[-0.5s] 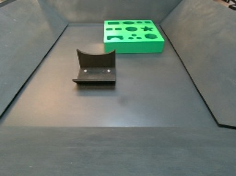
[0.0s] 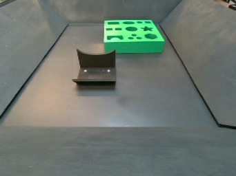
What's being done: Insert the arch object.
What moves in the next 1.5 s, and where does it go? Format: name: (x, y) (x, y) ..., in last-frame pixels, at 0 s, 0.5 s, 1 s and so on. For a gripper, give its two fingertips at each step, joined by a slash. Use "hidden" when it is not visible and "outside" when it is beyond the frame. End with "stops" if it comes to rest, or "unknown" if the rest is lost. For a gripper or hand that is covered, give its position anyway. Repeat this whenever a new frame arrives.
green arch block: hidden (115, 4) (114, 17) (115, 23)
robot gripper: outside outside (104, 14)/(124, 14) (105, 20)/(124, 19)

